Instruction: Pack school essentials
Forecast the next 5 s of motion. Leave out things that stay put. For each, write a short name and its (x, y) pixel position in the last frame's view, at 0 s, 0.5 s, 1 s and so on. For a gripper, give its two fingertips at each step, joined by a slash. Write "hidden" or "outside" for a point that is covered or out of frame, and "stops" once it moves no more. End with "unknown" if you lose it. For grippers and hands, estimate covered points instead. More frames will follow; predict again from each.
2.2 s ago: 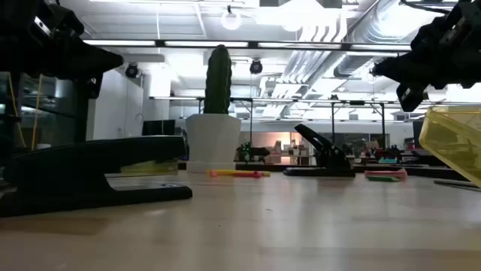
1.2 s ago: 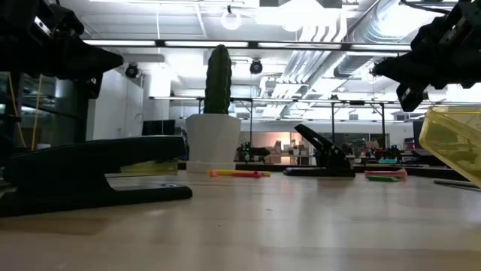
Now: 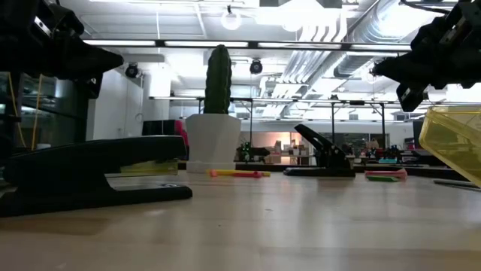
robot's left gripper: (123, 48)/(123, 48) (123, 48)/(123, 48) (123, 48)/(123, 48) (123, 48)/(123, 48) outside outside outside outside stops
robot's right gripper: (375, 71)/(375, 71) (375, 71)/(375, 71) (371, 47)/(371, 47) outside outside outside (396, 97)/(400, 99) (434, 147)/(455, 146) (440, 169)/(463, 165) (463, 189)/outside (471, 194)/outside

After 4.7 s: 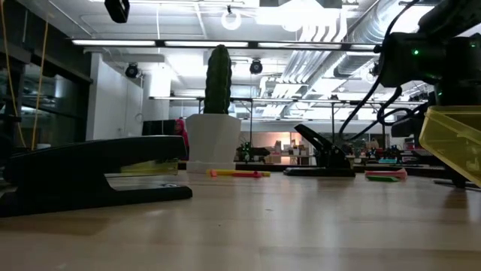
pen with red cap: (460, 184) (460, 183) (379, 113) (319, 47) (302, 11) hidden hidden hidden hidden hidden hidden
robot's right gripper: (460, 189)/outside (476, 192)/(477, 192) (396, 140)/(396, 140) (293, 14)/(293, 14) outside outside outside outside outside outside outside

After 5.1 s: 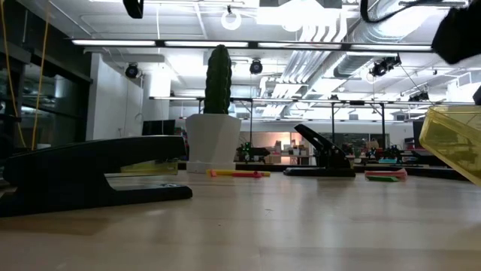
robot's left gripper: outside outside outside outside outside outside outside outside (155, 82)/(163, 77) (138, 146)/(149, 147) (134, 162)/(143, 162)
robot's right gripper: outside outside outside outside/(327, 0) outside outside outside outside outside stops

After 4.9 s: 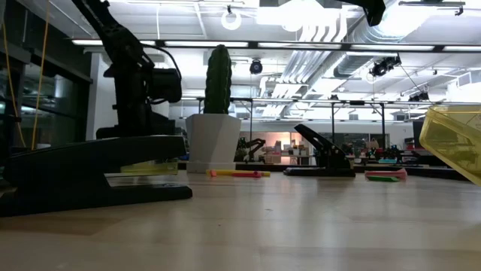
gray pen: hidden hidden (147, 115) (174, 26) hidden hidden hidden hidden hidden hidden (342, 8)
robot's left gripper: (133, 160)/(144, 161) (139, 164)/(139, 164) (152, 122)/(152, 121) outside outside outside outside outside outside outside outside

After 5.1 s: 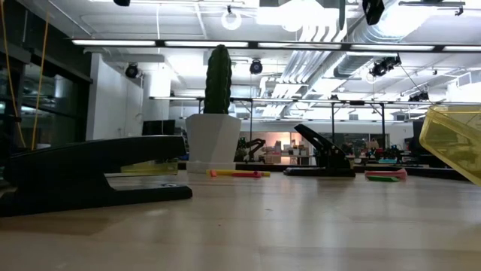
robot's right gripper: outside outside outside outside outside outside outside/(379, 18) outside outside outside outside

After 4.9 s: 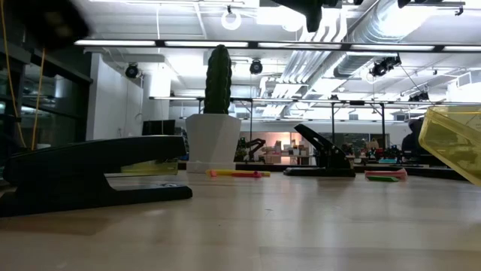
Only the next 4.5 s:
red-handled scissors: hidden hidden hidden hidden hidden hidden (140, 2) (181, 19) (219, 16) (225, 11)
robot's left gripper: outside outside outside outside outside outside outside (179, 25)/(179, 25) (218, 13)/(218, 13) (219, 7)/(219, 6)
robot's right gripper: outside outside/(269, 5) outside/(270, 8) outside/(270, 11) outside/(270, 11) outside/(270, 11) outside outside/(272, 6) outside outside

